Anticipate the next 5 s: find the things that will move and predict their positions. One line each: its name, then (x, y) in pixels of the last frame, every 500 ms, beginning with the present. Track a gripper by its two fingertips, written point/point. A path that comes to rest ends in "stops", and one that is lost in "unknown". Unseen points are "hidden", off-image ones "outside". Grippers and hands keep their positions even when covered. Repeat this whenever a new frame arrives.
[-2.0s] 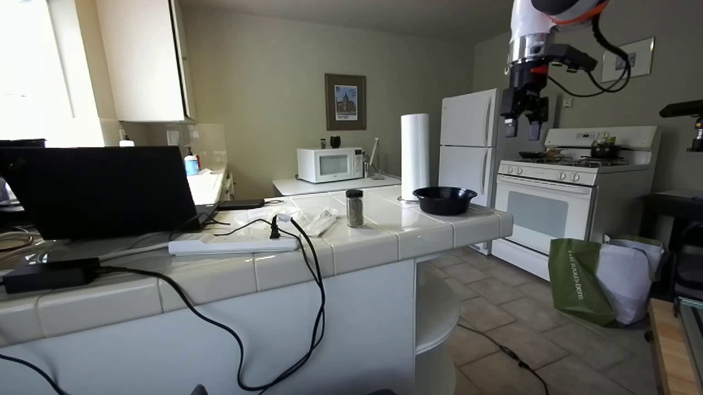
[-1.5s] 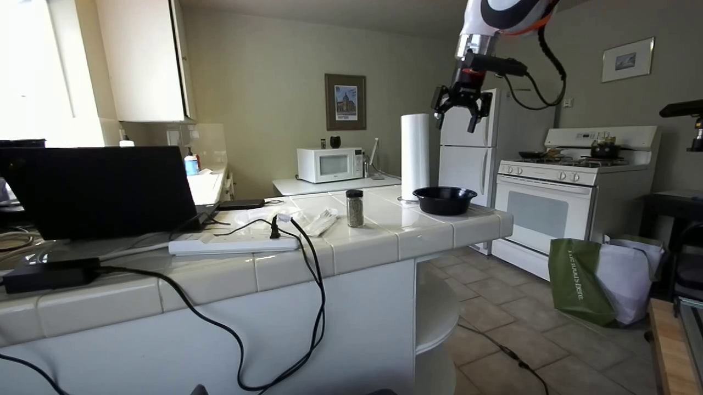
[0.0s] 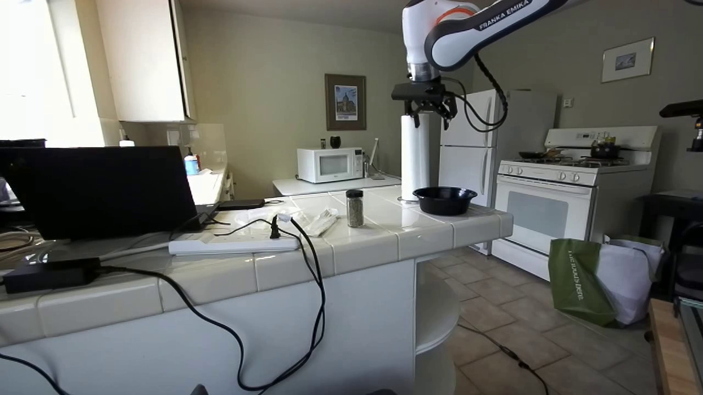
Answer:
gripper: (446, 128)/(419, 126) (445, 126)/(419, 125) (445, 126)/(419, 125) (449, 126)/(423, 126) (450, 124)/(423, 125) (439, 122)/(420, 122) (430, 120)/(428, 119) (434, 123)/(434, 123) (444, 130)/(444, 130) (446, 140)/(446, 140) (446, 149)/(446, 149)

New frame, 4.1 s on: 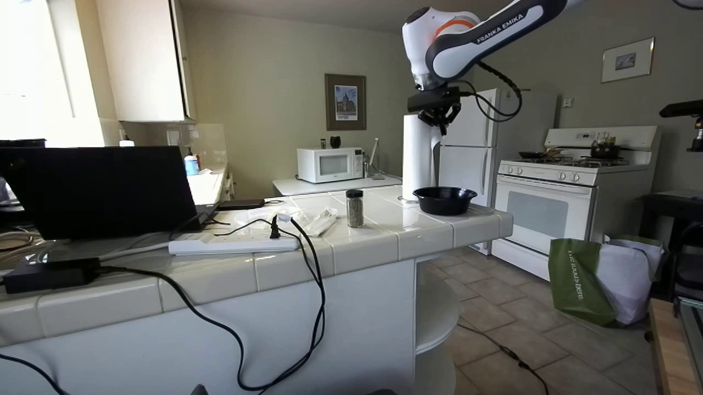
white paper towel roll on holder: (417, 158) (419, 158) (422, 158) (424, 158) (425, 158) (425, 158) (424, 158) (424, 158) (428, 159) stops
white paper towel sheet: (429, 158) (432, 160) (432, 162) (431, 163) (431, 161) (431, 156) (427, 154) (428, 157) (431, 162) (431, 168) (428, 172)
gripper: (445, 133)/(445, 133) (446, 142)/(446, 142) (446, 151)/(446, 151) (440, 154)/(440, 154) (438, 143)/(437, 143) (439, 116)/(439, 117) (434, 109)/(434, 109) (433, 121)/(432, 121) (432, 142)/(431, 142) (431, 160)/(431, 160) (432, 164)/(431, 164)

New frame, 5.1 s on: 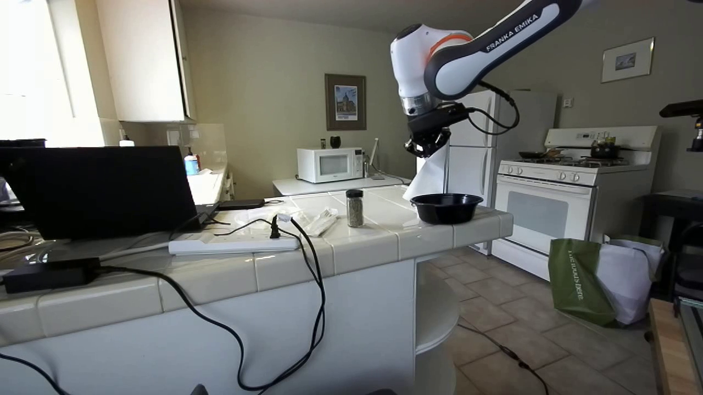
white paper towel sheet: (428, 172) (433, 175) (433, 179) (436, 181) (438, 183) (440, 184) (442, 183) (440, 176) (438, 168) (435, 165) (432, 165)
gripper: (432, 164)/(432, 165) (436, 170)/(436, 170) (434, 175)/(434, 175) (438, 182)/(438, 183) (441, 190)/(441, 190) (444, 197)/(444, 197) (444, 199)/(444, 199) (437, 183)/(436, 183) (427, 164)/(427, 164) (414, 166)/(414, 166) (413, 173)/(412, 173)

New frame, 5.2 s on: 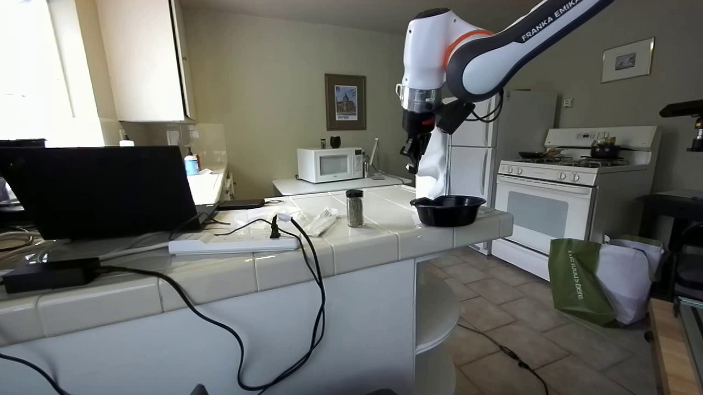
white paper towel sheet: (432, 165) (429, 159) (426, 157) (428, 159) (431, 160) (432, 164) (436, 167) (438, 174) stops
gripper: (413, 172)/(413, 172) (406, 154)/(406, 154) (406, 131)/(406, 131) (424, 121)/(423, 121) (436, 121)/(436, 121) (442, 130)/(442, 130) (442, 139)/(442, 139) (440, 161)/(440, 161) (436, 180)/(436, 181) (432, 188)/(432, 188) (439, 179)/(439, 179)

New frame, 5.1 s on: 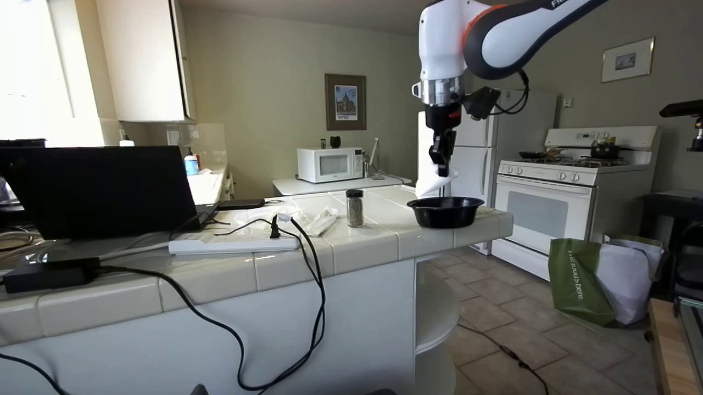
black plastic bowl: (445, 212) (452, 216) (459, 220) hidden hidden hidden hidden hidden hidden hidden hidden
white paper towel sheet: (439, 178) (454, 164) (469, 151) (467, 154) (459, 160) (456, 165) (459, 171) (461, 177) (462, 181) stops
gripper: (443, 175)/(443, 175) (493, 148)/(492, 148) (513, 136)/(513, 136) (498, 142)/(498, 142) (473, 144)/(473, 144) (478, 162)/(478, 163) (478, 178)/(477, 178) (477, 191)/(477, 191) (476, 197)/(476, 197) (476, 200)/(476, 200) (479, 195)/(479, 195)

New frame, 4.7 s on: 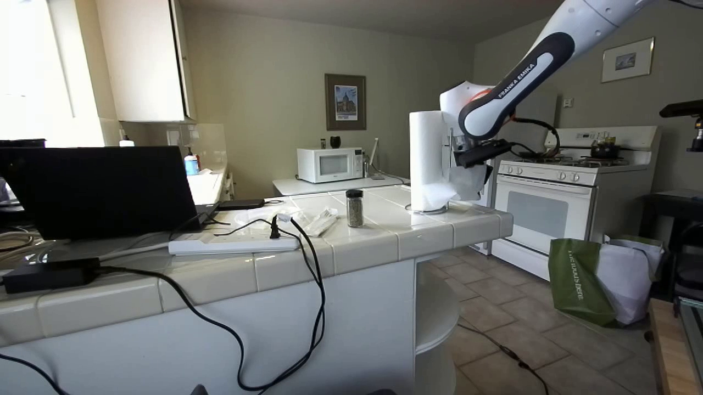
white paper towel sheet: (459, 184) (458, 187) (457, 190) (458, 192) (461, 194) (465, 196) stops
gripper: (478, 198)/(477, 198) (481, 193)/(481, 194) (486, 192)/(485, 192) (488, 201)/(488, 201) (490, 207)/(490, 208) (495, 209)/(494, 209) (499, 216)/(499, 217) (502, 219)/(502, 220) (505, 220)/(504, 220) (507, 208)/(507, 209) (504, 175)/(504, 176)

